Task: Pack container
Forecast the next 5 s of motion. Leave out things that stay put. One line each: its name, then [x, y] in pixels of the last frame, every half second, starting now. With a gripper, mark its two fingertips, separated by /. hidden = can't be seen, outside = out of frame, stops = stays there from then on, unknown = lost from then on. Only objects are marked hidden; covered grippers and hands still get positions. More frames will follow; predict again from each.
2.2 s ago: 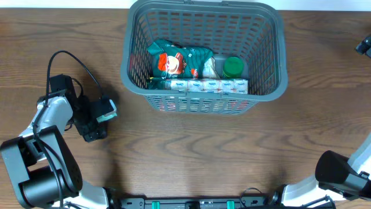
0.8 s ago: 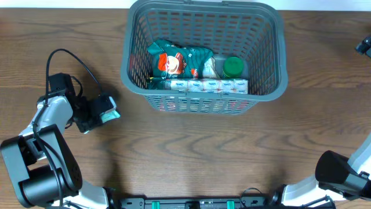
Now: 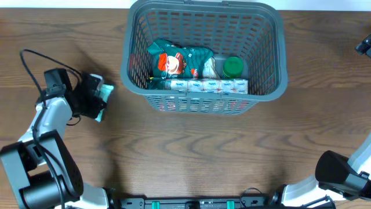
light teal wipes packet: [99, 102] [91, 90] [86, 52] [115, 23] [184, 28] [213, 44] [215, 55] [217, 65] [219, 74] stops
jar with green lid: [232, 69] [232, 69] [232, 69] [232, 69] [232, 69] [233, 69] [235, 67] [238, 64] stops
robot's left gripper: [99, 103]/[99, 103] [95, 94]/[95, 94] [69, 45]/[69, 45] [125, 16]/[125, 17] [195, 31]/[195, 31] [215, 43]/[215, 44] [202, 31]/[222, 51] [127, 14]/[160, 28] [73, 47]/[113, 51] [74, 58]/[113, 60] [62, 50]/[105, 52]

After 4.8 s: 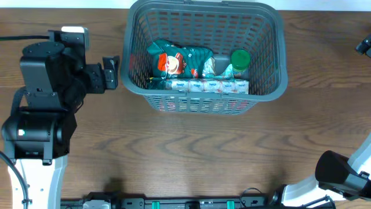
robot's left gripper: [71, 56]/[112, 59] [29, 66]/[82, 66] [26, 114]/[74, 105] [64, 118]/[98, 109] [78, 124]/[107, 116] [84, 126]/[113, 119] [86, 126]/[116, 121] stops

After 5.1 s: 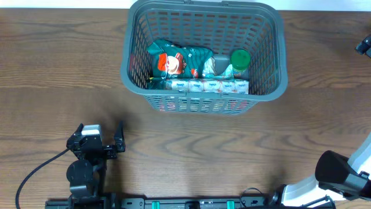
robot's right gripper: outside [334, 27]/[370, 47] [309, 5]/[356, 16] [288, 62]/[330, 62] [275, 104]/[311, 104] [263, 119]/[295, 117] [256, 125]/[286, 122] [253, 126]/[283, 122] stops

